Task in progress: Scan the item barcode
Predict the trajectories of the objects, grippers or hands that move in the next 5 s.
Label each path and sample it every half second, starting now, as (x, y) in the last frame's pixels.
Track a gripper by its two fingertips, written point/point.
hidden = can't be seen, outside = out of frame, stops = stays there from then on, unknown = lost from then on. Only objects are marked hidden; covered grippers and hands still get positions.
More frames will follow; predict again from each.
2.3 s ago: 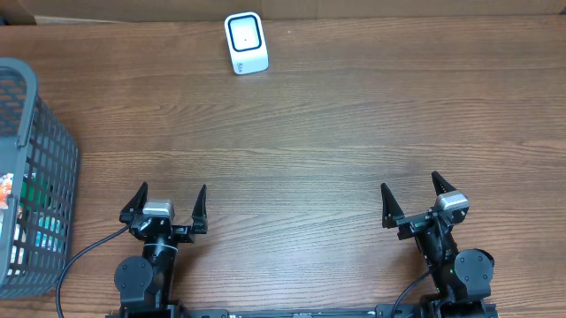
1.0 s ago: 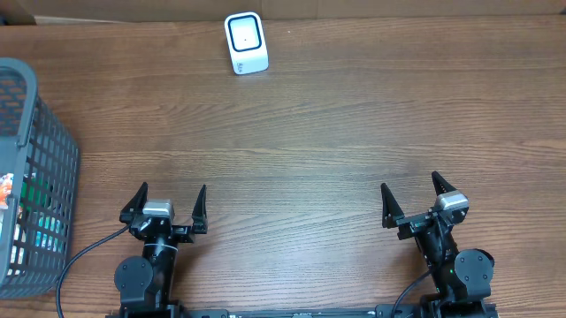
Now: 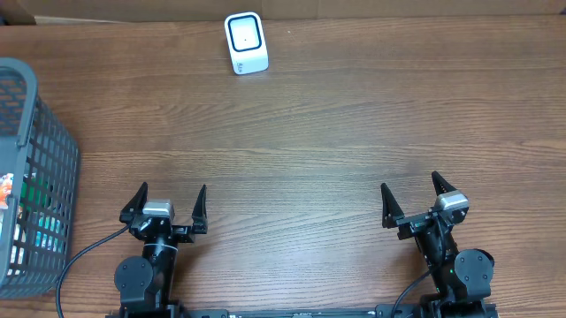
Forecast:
robot's left gripper: (148, 184)/(196, 187) (148, 184)/(196, 187) (148, 185)/(196, 186) (148, 185)/(196, 186) (147, 188)/(195, 189) (144, 172)/(194, 175) (142, 142)/(193, 143) (151, 119)/(197, 113) (36, 96)/(87, 66) outside outside

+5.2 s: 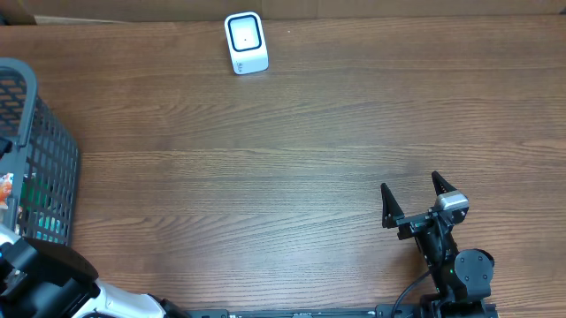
jar with green lid: (32, 194) (32, 194) (32, 194) (22, 186) (13, 179) (5, 172) hidden (105, 80) (190, 126) (200, 162) (204, 173)
robot's left gripper: outside/(5, 156) outside/(24, 165) (15, 219)/(42, 178) (29, 218)/(49, 189) (35, 211)/(48, 192) outside/(1, 148) outside (85, 74)/(108, 61) (173, 122)/(197, 118) (186, 159)/(207, 155) (192, 178)/(212, 174)

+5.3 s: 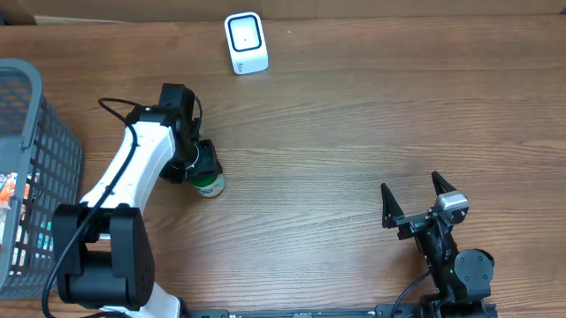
robot's left gripper: (193, 177)/(212, 173) (189, 183)/(217, 176) (178, 166)/(220, 156) (166, 138)/(212, 127) (145, 101)/(197, 89) (94, 76)/(151, 57) (5, 88)/(58, 46) outside/(25, 56) (78, 132)/(127, 103) (104, 154)/(152, 135) (152, 154)/(197, 146)

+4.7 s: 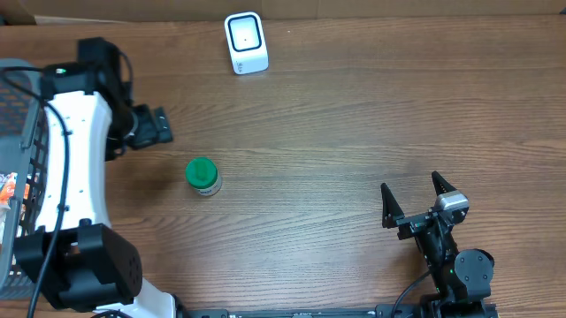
jar with green lid: (203, 176) (203, 176) (203, 176) (204, 176) (207, 177) (227, 174) (260, 172) stops
robot's left gripper: (123, 155)/(169, 141) (161, 152)/(206, 145) (171, 162)/(214, 158) (182, 177)/(221, 175) (194, 171)/(218, 170) (217, 167)/(238, 166) (246, 162)/(270, 163) (235, 162)/(271, 162) (168, 83)/(217, 74) (1, 93)/(52, 51) outside

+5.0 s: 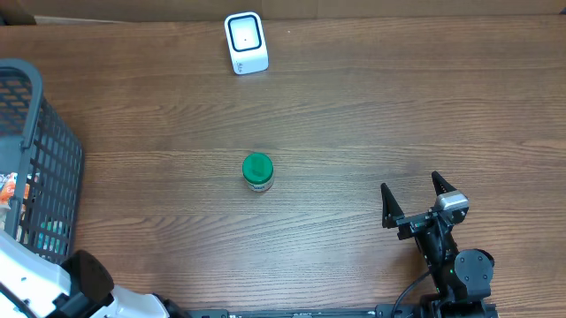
small orange and white packet: (11, 189) (11, 189) (11, 189) hidden hidden hidden (70, 46) (248, 80) (289, 108) (321, 142) (330, 164)
robot's left gripper: outside outside outside/(11, 178) (17, 216)/(34, 192) (28, 207)/(28, 207) outside (78, 73)/(79, 73) (241, 96)/(242, 96) (291, 125)/(291, 125) (321, 153)/(322, 153) (317, 166)/(343, 163)

